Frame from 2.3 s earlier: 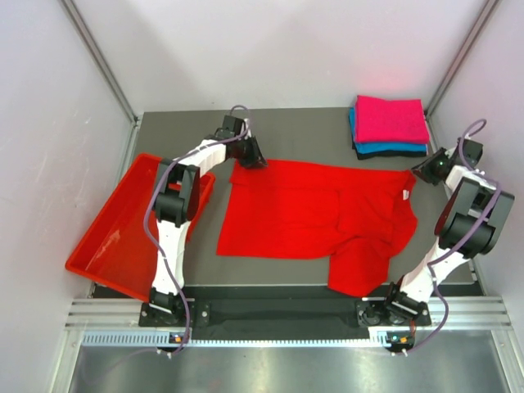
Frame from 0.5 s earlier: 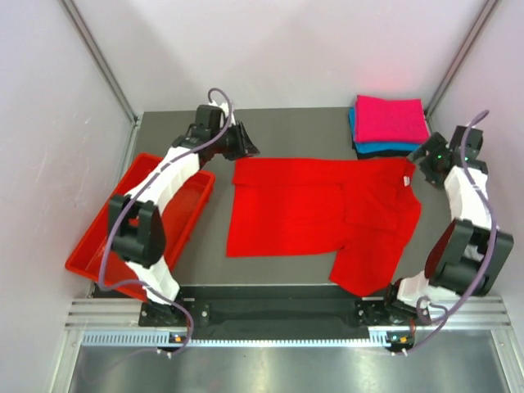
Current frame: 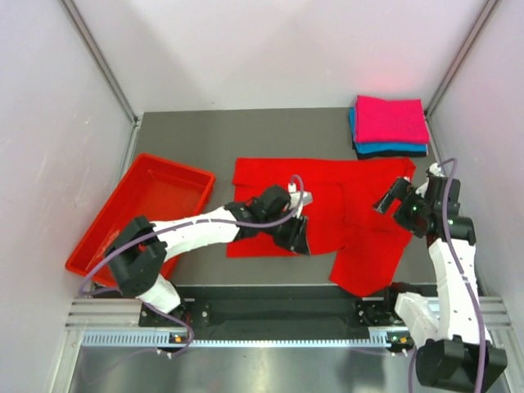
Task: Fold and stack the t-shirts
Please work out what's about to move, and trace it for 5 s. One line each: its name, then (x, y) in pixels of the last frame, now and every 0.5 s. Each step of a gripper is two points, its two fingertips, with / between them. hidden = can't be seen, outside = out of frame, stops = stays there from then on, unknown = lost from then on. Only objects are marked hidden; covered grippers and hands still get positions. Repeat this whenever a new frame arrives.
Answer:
red t-shirt: (328, 214) (328, 214) (328, 214) (324, 207) stops
robot's left gripper: (303, 250)/(309, 253) (326, 279)/(332, 282) (342, 279)/(342, 279) (355, 227)/(355, 227) (348, 211)/(348, 211) (344, 203)/(344, 203) (343, 206)/(343, 206) (336, 212)/(337, 211) (293, 209)/(296, 209) (231, 244)/(241, 242) (221, 260)/(231, 257)
robot's right gripper: (375, 206)/(399, 221) (369, 204)/(391, 216) (373, 205)/(397, 218) (378, 221)/(396, 230) (367, 236)/(383, 250) (381, 230)/(386, 238) (377, 230)/(382, 238) (383, 232)/(383, 232) (398, 223)/(398, 223) (397, 225)/(397, 225) (393, 224)/(393, 224)

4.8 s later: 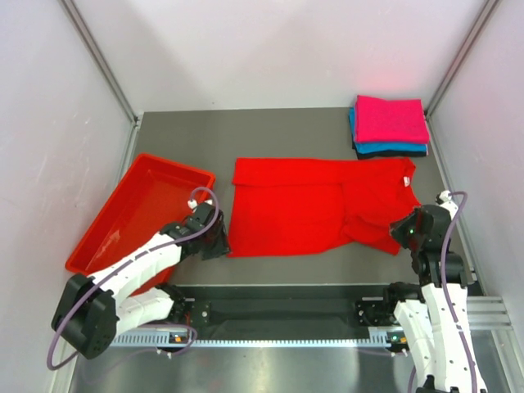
red t-shirt: (323, 206) (323, 206) (323, 206) (320, 204) (320, 204) (320, 204) (321, 202) (323, 196) (323, 192) stops
robot's left gripper: (220, 255)/(230, 252) (226, 259)/(233, 256) (232, 251)/(232, 251) (233, 223)/(233, 223) (224, 255)/(231, 252) (228, 255)/(233, 253) (236, 237)/(236, 237) (237, 212)/(237, 212) (236, 193)/(236, 193) stops
robot's right gripper: (394, 224)/(394, 224) (393, 224)/(393, 224) (398, 222)/(398, 222) (405, 207)/(405, 207) (403, 204)/(403, 204) (401, 206)/(401, 206) (403, 205)/(403, 205) (410, 188)/(410, 188) (408, 173)/(408, 173) (410, 170)/(410, 170) (409, 165)/(409, 165)

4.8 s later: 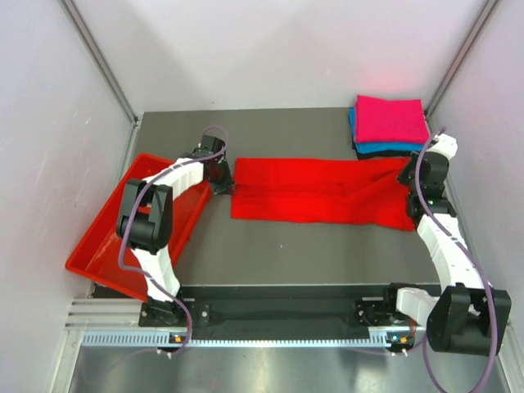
robot's left gripper: (234, 192)/(234, 192) (233, 191)/(236, 190) (227, 178)/(234, 175) (226, 215)/(235, 212) (276, 172)/(283, 172) (254, 202)/(263, 200) (251, 213)/(259, 211) (234, 220)/(245, 218) (234, 219)/(245, 216) (237, 218)/(237, 218) (233, 228)/(233, 228)
robot's right gripper: (409, 167)/(409, 167) (405, 166)/(406, 166) (400, 165)/(400, 166) (399, 164)/(399, 164) (381, 165)/(381, 165) (407, 174)/(411, 177) (391, 166)/(397, 170) (409, 207)/(416, 216) (403, 220)/(410, 233) (412, 225)/(412, 225) (413, 230)/(413, 230)

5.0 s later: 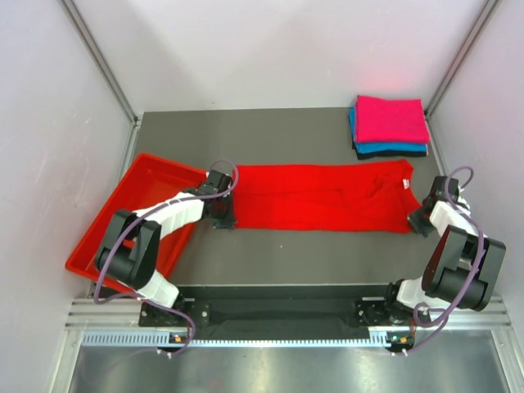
robot's left gripper: (234, 227)/(234, 227) (234, 222)/(242, 220) (239, 203)/(247, 202) (238, 208)/(245, 208) (238, 208)/(245, 207) (237, 207)/(245, 207) (237, 207)/(244, 206) (234, 207)/(242, 206) (248, 207)/(256, 205) (257, 204)/(265, 201) (258, 204)/(265, 202)
robot's right gripper: (414, 229)/(414, 229) (420, 224)/(426, 231) (383, 179)/(391, 185) (366, 184)/(372, 187) (369, 190)/(375, 193) (373, 189)/(373, 189) (353, 175)/(353, 175) (343, 180)/(344, 181) (366, 174)/(377, 178) (375, 178)/(382, 181) (382, 175)/(389, 178)

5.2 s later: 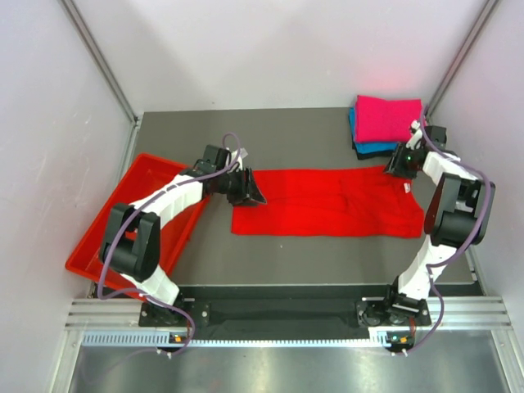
robot's left gripper: (258, 204)/(265, 202) (258, 205)/(265, 203) (259, 206)/(266, 203) (256, 205)/(263, 202) (234, 201)/(243, 198) (231, 200)/(240, 197) (233, 199)/(241, 197) (238, 202)/(238, 202) stops
robot's right gripper: (385, 172)/(391, 175) (383, 175)/(388, 177) (383, 175)/(387, 176) (384, 173)/(384, 173) (384, 167)/(384, 167) (384, 168)/(384, 168) (383, 168)/(383, 168) (383, 168)/(383, 168) (386, 164)/(386, 164) (386, 161)/(386, 161) (385, 155)/(385, 155)

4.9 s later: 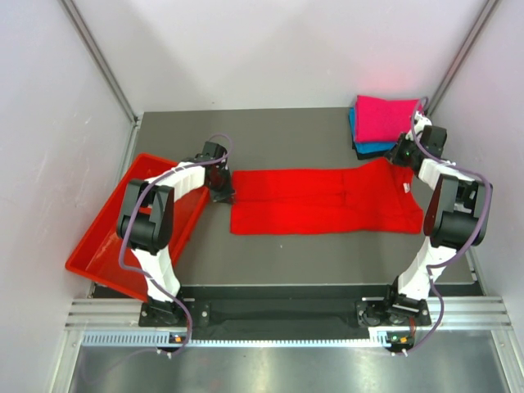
robot's left gripper: (234, 202)/(234, 202) (233, 202)/(233, 202) (231, 203)/(231, 203) (228, 203)/(232, 202) (236, 210)/(244, 209) (233, 239)/(244, 237) (231, 235)/(243, 233) (230, 233)/(242, 230) (235, 230)/(235, 230) (232, 233)/(232, 233) (226, 236)/(232, 235)
robot's right gripper: (385, 156)/(385, 156) (385, 156)/(385, 156) (385, 155)/(385, 155) (383, 160)/(390, 163) (400, 189)/(410, 199) (408, 224)/(415, 235) (413, 229)/(418, 239) (413, 226)/(418, 235) (417, 228)/(417, 228) (423, 228)/(423, 228) (424, 227)/(427, 230)

